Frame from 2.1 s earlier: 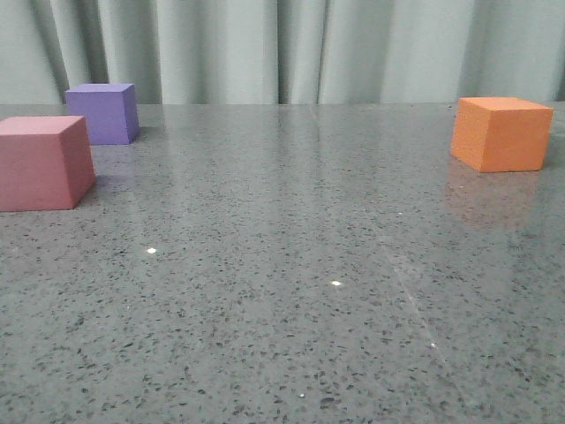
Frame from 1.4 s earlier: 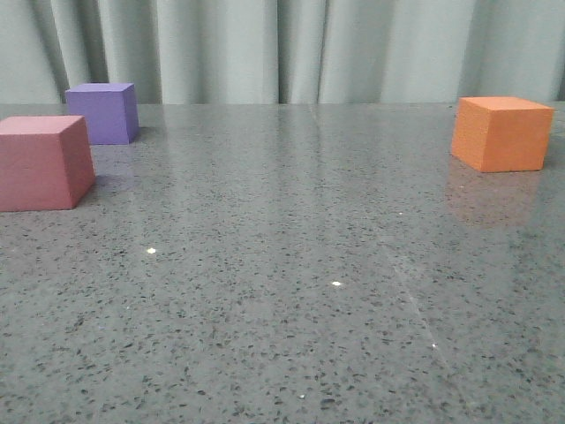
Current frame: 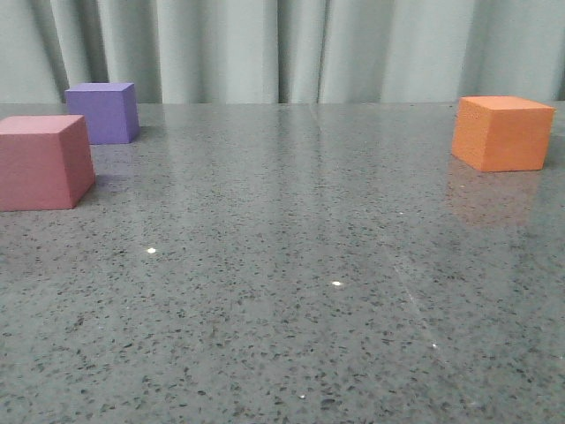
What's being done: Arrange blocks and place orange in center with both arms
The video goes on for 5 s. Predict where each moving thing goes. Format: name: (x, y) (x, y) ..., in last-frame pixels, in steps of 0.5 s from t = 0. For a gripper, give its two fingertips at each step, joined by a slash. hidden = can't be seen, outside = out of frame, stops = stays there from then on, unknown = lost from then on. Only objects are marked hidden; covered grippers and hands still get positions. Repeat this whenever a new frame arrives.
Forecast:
orange block: (501, 133) (501, 133) (501, 133) (501, 133) (501, 133) (501, 133) (501, 133) (504, 132) (482, 115) (422, 73) (348, 56)
robot's right gripper: outside outside outside outside outside (487, 58)/(548, 66) (479, 91)/(538, 97) (471, 119)/(528, 125) (475, 119)/(524, 124) (439, 79)/(486, 91) (312, 34)/(361, 49)

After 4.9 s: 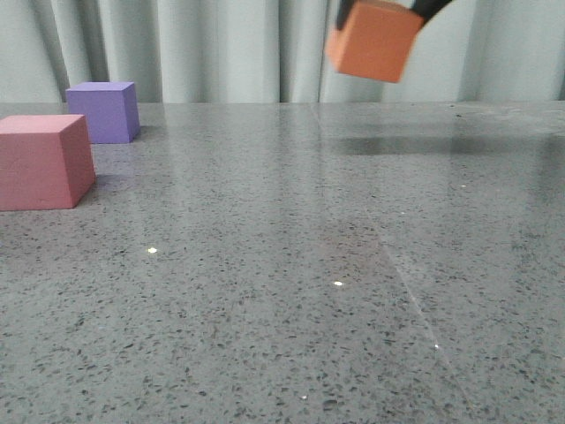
orange block: (373, 40) (286, 111) (287, 128) (285, 131) (283, 134) stops
robot's left gripper: outside outside outside outside outside outside outside outside outside (230, 10)/(244, 18) (264, 67)/(281, 81)
robot's right gripper: (340, 22)/(389, 38) (257, 96)/(308, 110) (256, 110)/(311, 124) (253, 99)/(314, 115) (273, 2)/(342, 18) outside outside/(506, 13) (428, 5)/(521, 36) outside/(515, 33) stops

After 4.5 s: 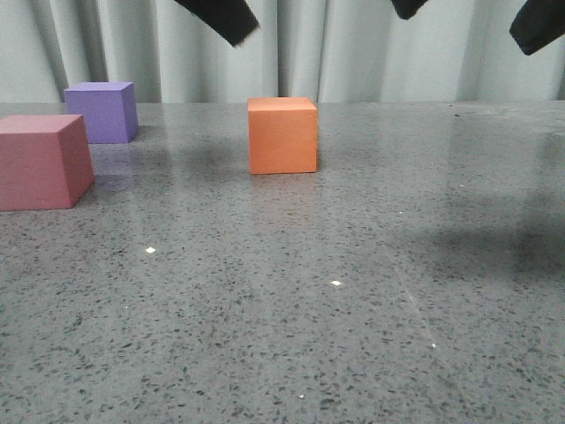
orange block: (282, 135) (282, 135) (282, 135) (283, 135) (282, 129) (251, 48) (137, 16) (66, 40) (77, 92) (67, 113) (69, 118)
robot's left gripper: (230, 10)/(244, 18) (264, 67)/(281, 81) (267, 107)/(283, 123) (269, 112)/(281, 123) (272, 112)/(281, 121) (236, 36)/(257, 37) outside (38, 39)/(79, 40) (54, 79)/(93, 78) (50, 107)/(87, 106) (49, 110)/(87, 108)

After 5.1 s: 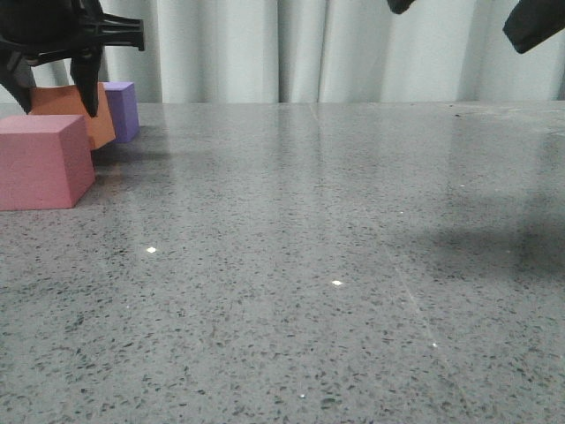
orange block: (71, 118) (70, 119) (73, 132) stops
robot's left gripper: (49, 110)/(89, 108) (44, 111)/(97, 107) (40, 111)/(100, 108) (24, 31)/(89, 26) outside outside outside outside outside outside outside
robot's right gripper: outside/(508, 31) outside/(508, 31) outside/(508, 31) outside/(509, 27) outside outside outside outside stops

